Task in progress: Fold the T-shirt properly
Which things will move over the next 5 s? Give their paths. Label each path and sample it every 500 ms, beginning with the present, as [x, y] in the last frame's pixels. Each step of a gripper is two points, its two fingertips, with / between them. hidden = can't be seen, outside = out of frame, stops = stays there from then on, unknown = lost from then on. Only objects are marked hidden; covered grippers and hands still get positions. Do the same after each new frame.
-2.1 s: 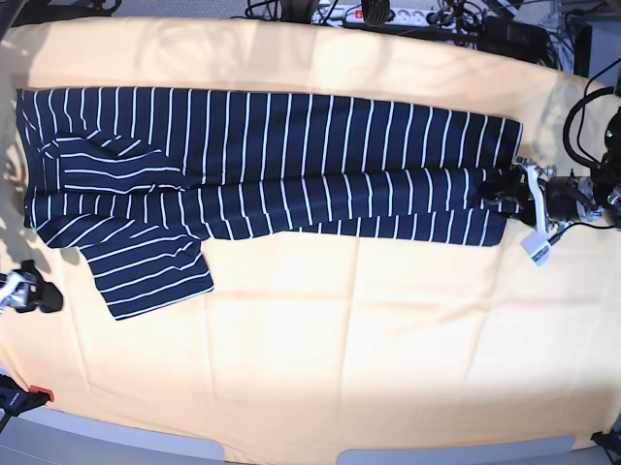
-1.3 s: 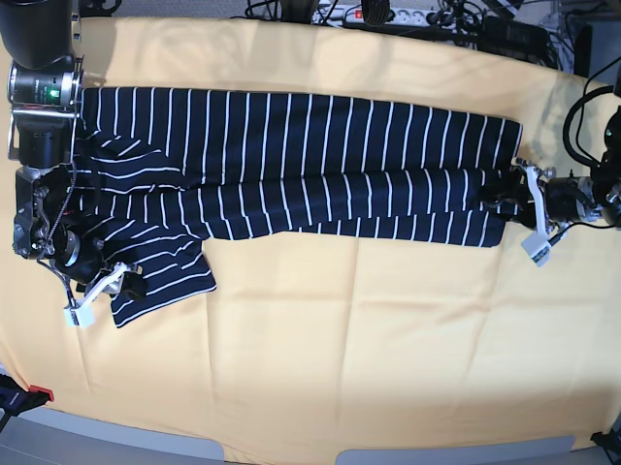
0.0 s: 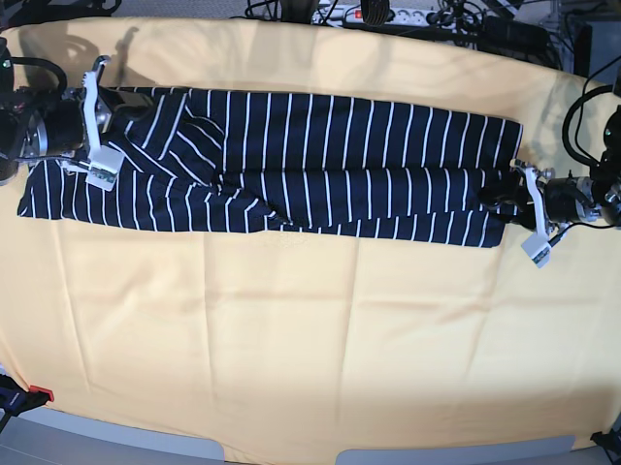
navy white-striped T-shirt: [264, 167] [264, 166] [264, 164] [264, 164] [264, 164] [264, 164] [265, 165] [266, 166] [265, 165] [268, 167] [293, 178]
robot's left gripper: [495, 216]/[482, 202] [495, 216]/[482, 202] [517, 224]/[504, 209] [521, 223]/[508, 209] [568, 283]/[552, 270] [603, 278]/[588, 272] [560, 218]/[549, 215] [509, 186]/[500, 185] [467, 173]/[458, 170] [453, 185]/[451, 184] [498, 206]/[497, 205]
robot's right gripper: [154, 107]/[153, 109] [102, 115]/[101, 117] [99, 118]/[97, 119] [94, 116]/[91, 121] [112, 136]/[97, 160] [89, 194]/[83, 199] [110, 174]/[109, 174] [111, 175]/[109, 175] [111, 176]/[110, 176] [111, 181]/[110, 182] [136, 193]/[126, 199]

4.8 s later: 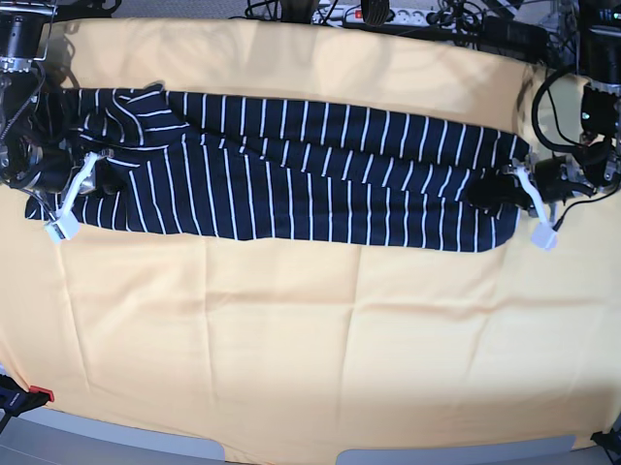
navy white-striped T-shirt: [272, 171] [311, 183] [293, 179] [261, 176] [253, 175] [248, 173] [246, 172] [246, 172] [246, 172] [234, 171] [203, 168]
robot's left gripper: [475, 202]/[473, 201] [534, 234]/[532, 233] [473, 230]/[472, 229] [380, 231]/[379, 229] [324, 223]/[320, 219] [293, 202]/[282, 185] [354, 243]/[353, 243] [414, 235]/[414, 235] [475, 246]/[475, 246] stops
robot's right gripper: [131, 186]/[119, 192] [136, 190]/[126, 196] [137, 190]/[126, 197] [137, 190]/[126, 196] [137, 190]/[126, 196] [137, 190]/[126, 196] [140, 201]/[130, 207] [68, 185]/[42, 188] [101, 155]/[81, 153] [120, 145]/[109, 143] [115, 147]/[114, 147]

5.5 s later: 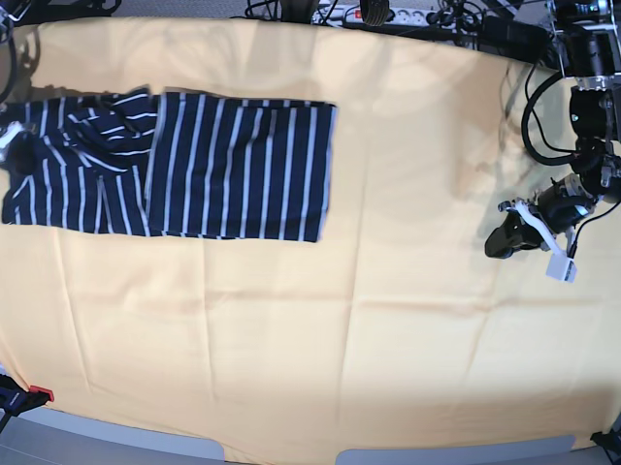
navy white-striped T-shirt: [172, 166] [171, 171] [191, 175] [227, 175] [242, 174] [252, 174] stops
robot's left gripper: [492, 256]/[491, 256] [491, 254]/[491, 254] [487, 242]/[487, 242] [487, 240]/[486, 240] [487, 240]/[486, 240] [486, 238]/[485, 238] [482, 239]/[481, 239] [482, 239]/[481, 239] [481, 240]/[480, 240] [446, 225]/[446, 225] [327, 110]/[327, 110]
robot's right gripper: [32, 175]/[28, 176] [45, 204]/[40, 205] [175, 196]/[170, 200] [261, 184]/[256, 189] [318, 198]/[291, 233] [309, 170]/[285, 212] [289, 121]/[265, 157] [257, 124]/[228, 157] [265, 117]/[264, 119] [271, 138]/[264, 149] [207, 236]/[206, 237]

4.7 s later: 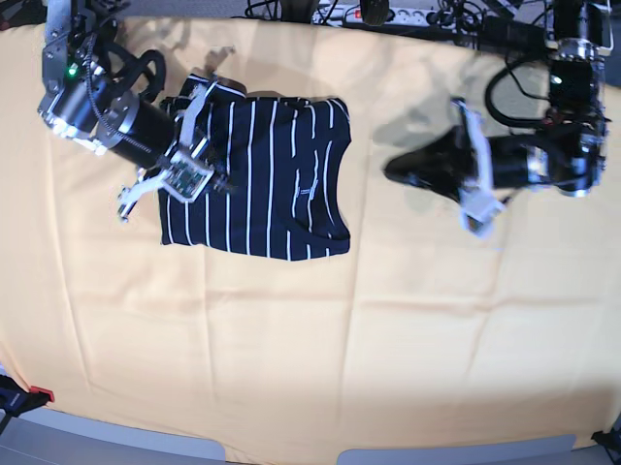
robot's left gripper: [391, 175]/[391, 174] [313, 86]/[313, 85] [307, 89]/[307, 88] [313, 140]/[312, 139] [323, 201]/[323, 200] [314, 258]/[314, 257] [380, 322]/[380, 321] [422, 268]/[422, 267] [421, 250]/[421, 249] [410, 178]/[410, 178] [447, 66]/[447, 65]
robot's right gripper: [241, 183]/[240, 185] [194, 266]/[193, 267] [213, 245]/[212, 246] [206, 228]/[205, 229] [201, 167]/[200, 168] [126, 176]/[125, 177] [170, 148]/[169, 149] [198, 122]/[197, 123] [154, 131]/[153, 131] [129, 150]/[128, 151] [94, 59]/[93, 60]

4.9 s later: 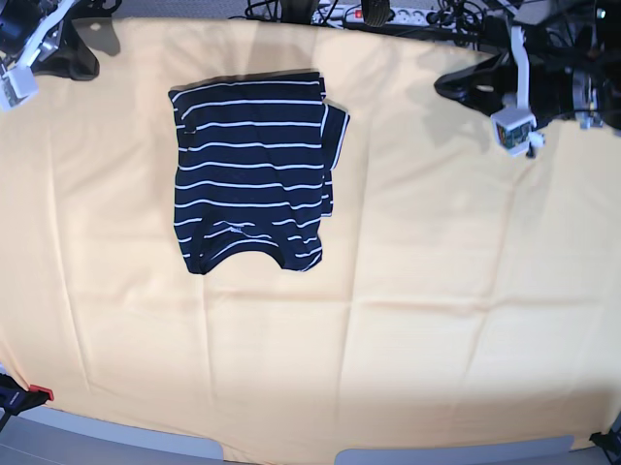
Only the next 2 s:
robot's left gripper: [438, 89]/[438, 88] outside outside outside outside
robot's right gripper: [97, 77]/[96, 78] outside outside outside outside

